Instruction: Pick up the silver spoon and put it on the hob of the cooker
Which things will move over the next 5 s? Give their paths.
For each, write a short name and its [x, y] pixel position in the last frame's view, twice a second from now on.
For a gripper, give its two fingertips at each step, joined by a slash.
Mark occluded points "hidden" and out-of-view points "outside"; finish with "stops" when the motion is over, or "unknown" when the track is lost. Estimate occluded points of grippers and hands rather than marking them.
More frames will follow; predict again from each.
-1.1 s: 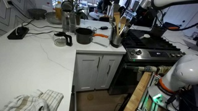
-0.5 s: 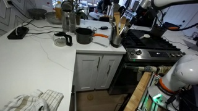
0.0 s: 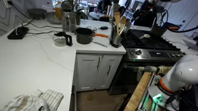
silver spoon: [122, 34] [122, 34] [122, 34] [122, 34] [122, 34] [122, 34] [123, 31] [128, 24] [135, 18] [142, 15] [151, 17]
gripper: [137, 21]/[132, 22] [140, 23]/[136, 20] [137, 27]/[133, 23] [131, 28]/[128, 24] [128, 28]/[126, 26] [127, 27]/[127, 27] [129, 25]/[128, 24] [133, 16]/[133, 16] [139, 9]/[139, 8] [147, 6]/[147, 6] [154, 9]/[153, 9]

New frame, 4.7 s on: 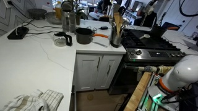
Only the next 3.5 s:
silver spoon: [147, 14] [155, 20] [159, 29] [158, 35] [155, 38] [153, 41] stops
gripper: [151, 6]/[151, 6] [156, 14]/[156, 14] [164, 22]/[163, 23] [160, 32]/[160, 32] [158, 37]/[158, 37] [155, 37]/[154, 38] [154, 36]/[150, 39] [151, 34]/[145, 37]

